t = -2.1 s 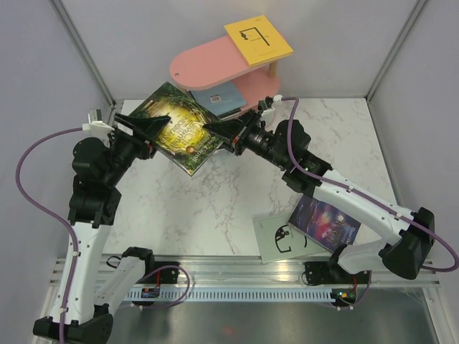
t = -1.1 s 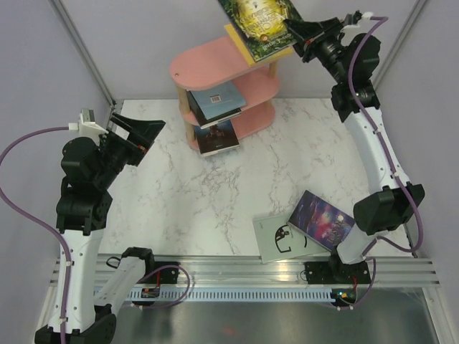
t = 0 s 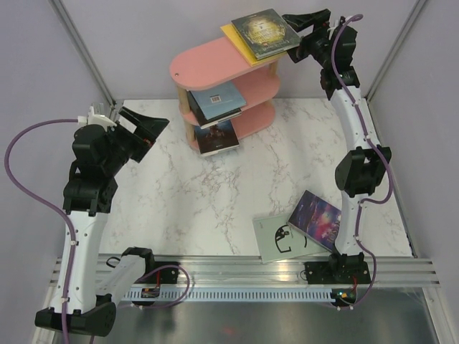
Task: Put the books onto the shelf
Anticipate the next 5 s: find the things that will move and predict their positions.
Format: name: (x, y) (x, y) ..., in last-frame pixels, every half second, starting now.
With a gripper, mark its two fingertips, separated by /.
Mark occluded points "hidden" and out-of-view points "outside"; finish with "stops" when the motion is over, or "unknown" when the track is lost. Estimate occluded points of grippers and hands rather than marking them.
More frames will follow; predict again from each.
dark green illustrated book: (266, 34) (273, 39) (273, 40) (273, 40) (271, 38) (265, 37) (256, 39) stops
robot's left gripper: (154, 138)/(166, 120) (158, 138)/(169, 120) (161, 139)/(171, 122) (164, 141)/(173, 124) (164, 143)/(173, 126) (164, 143)/(174, 126) (165, 143)/(175, 126) (191, 155)/(203, 141) (249, 208)/(266, 202) (276, 237)/(292, 233) (287, 232)/(300, 224)
robot's right gripper: (285, 17)/(284, 40) (287, 28)/(288, 50) (287, 49)/(290, 72) (298, 45)/(300, 66) (299, 53)/(299, 53) (288, 51)/(288, 51) (286, 44)/(287, 67) (306, 96)/(314, 117) (299, 172)/(313, 191) (301, 191)/(315, 210) (298, 196)/(311, 216)

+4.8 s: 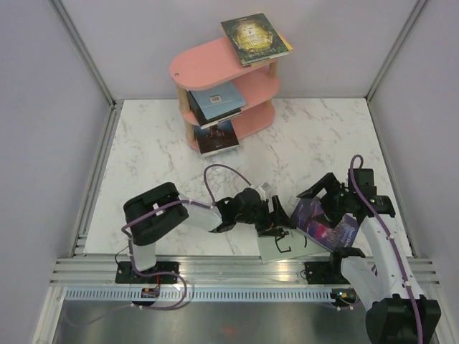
purple illustrated book: (324, 221) (317, 221) (310, 220) (285, 214) (252, 204) (241, 190) (236, 185) (233, 187) (231, 190) (229, 183) (225, 176)
robot's left gripper: (282, 234)/(296, 227) (297, 227)/(309, 220) (303, 222)/(305, 220) (262, 214)/(264, 213) (226, 201)/(228, 201) (210, 186)/(212, 185) (205, 181)/(206, 180) (203, 182)/(204, 181) (206, 170)/(207, 169) (202, 153)/(203, 152) (199, 152)/(200, 150)
robot's right gripper: (299, 196)/(312, 216) (299, 194)/(312, 214) (301, 189)/(315, 209) (285, 162)/(297, 178) (263, 169)/(270, 181) (259, 172)/(264, 181) (259, 172)/(266, 181) (259, 172)/(267, 181) (260, 162)/(258, 172) (255, 179)/(259, 187) (250, 177)/(251, 184)

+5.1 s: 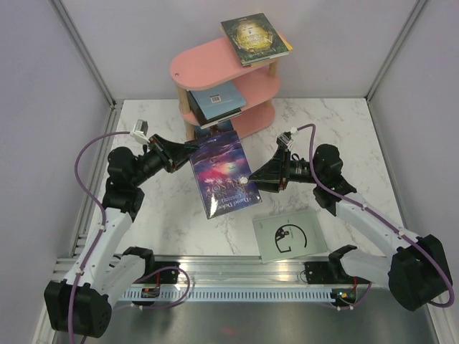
purple illustrated book: (224, 174) (219, 166) (214, 158) (208, 149) (207, 153) (217, 158) (248, 169) (254, 149) (251, 119) (251, 113) (252, 117)
robot's left gripper: (197, 148)/(197, 146) (193, 140)/(193, 138) (188, 141)/(187, 138) (178, 130)/(177, 127) (177, 130)/(177, 127) (175, 136)/(176, 131) (158, 164)/(165, 145) (156, 166)/(171, 149) (160, 164)/(179, 150) (165, 158)/(184, 144) (169, 156)/(188, 141)
robot's right gripper: (249, 178)/(249, 185) (245, 179)/(244, 186) (241, 172)/(242, 179) (226, 144)/(227, 153) (222, 158)/(225, 164) (223, 157)/(223, 160) (264, 165)/(266, 168) (277, 146)/(279, 149) (269, 122)/(270, 125) (267, 110)/(267, 113) (288, 110)/(290, 124)

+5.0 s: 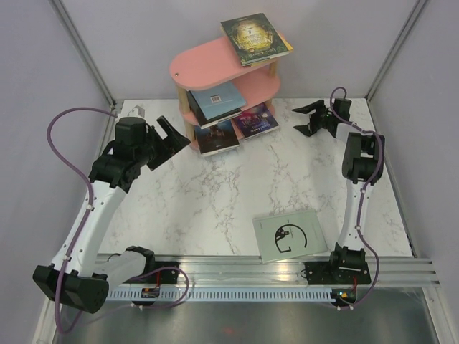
pale green book with G: (290, 235) (290, 235) (290, 235) (277, 233) (251, 224) (248, 216) (260, 220) (264, 219) (265, 227) (264, 237) (251, 209)
black hardcover book: (212, 105) (212, 105) (212, 105) (212, 105) (212, 105) (213, 104) (217, 102) stops
robot's left gripper: (169, 155)/(188, 141) (192, 166)/(210, 155) (214, 202)/(232, 196) (237, 226)/(255, 225) (233, 213)/(250, 209) (233, 200)/(251, 199) (232, 191)/(252, 194) (210, 213)/(230, 214) (233, 231)/(246, 224) (241, 227)/(251, 218) (219, 210)/(228, 199)
robot's right gripper: (293, 112)/(295, 127) (314, 133)/(322, 149) (322, 208)/(336, 221) (297, 221)/(310, 233) (256, 226)/(269, 237) (259, 202)/(276, 206) (267, 192)/(283, 195) (269, 188)/(282, 194) (264, 206)/(276, 213) (263, 222)/(269, 225) (252, 181)/(254, 183)

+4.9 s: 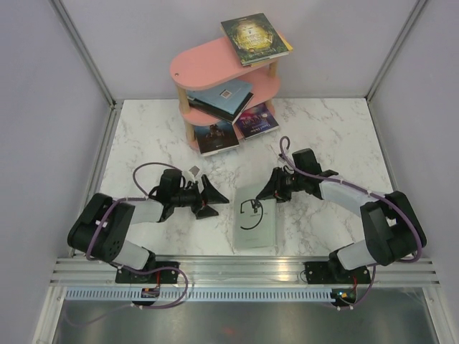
pale green book with G: (255, 216) (238, 188) (235, 174) (226, 163) (213, 150) (233, 152) (259, 150) (266, 133) (258, 121) (253, 115) (254, 115)
robot's left gripper: (219, 212)/(229, 201) (227, 193)/(230, 185) (230, 180)/(230, 177) (219, 163)/(220, 160) (205, 149)/(207, 145) (197, 157)/(202, 149) (183, 179)/(198, 166) (182, 182)/(197, 169) (177, 179)/(193, 166) (171, 182)/(188, 169) (170, 185)/(187, 171)
robot's right gripper: (258, 198)/(260, 200) (243, 167)/(243, 169) (242, 153)/(240, 167) (236, 164)/(238, 179) (225, 152)/(225, 163) (227, 155)/(228, 158) (276, 162)/(278, 165) (280, 130)/(282, 133) (273, 121)/(274, 124) (267, 114)/(268, 117) (276, 107)/(282, 123)

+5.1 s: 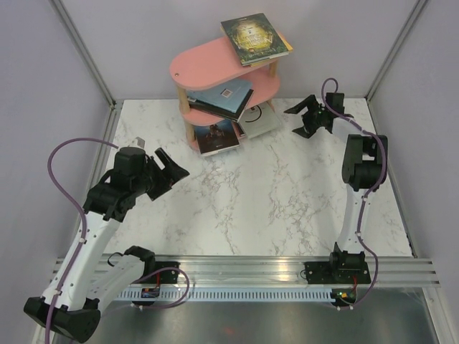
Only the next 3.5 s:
robot's left gripper: (171, 185)/(187, 172) (174, 183)/(190, 169) (176, 181)/(193, 168) (172, 178)/(189, 166) (168, 179)/(186, 167) (167, 180)/(185, 168) (163, 180)/(184, 168) (155, 182)/(178, 176)
robot's right gripper: (286, 113)/(294, 130) (282, 123)/(282, 123) (265, 86)/(265, 86) (257, 81)/(257, 81) (249, 92)/(249, 92) (238, 112)/(238, 112) (257, 120)/(266, 127) (277, 154)/(295, 159)

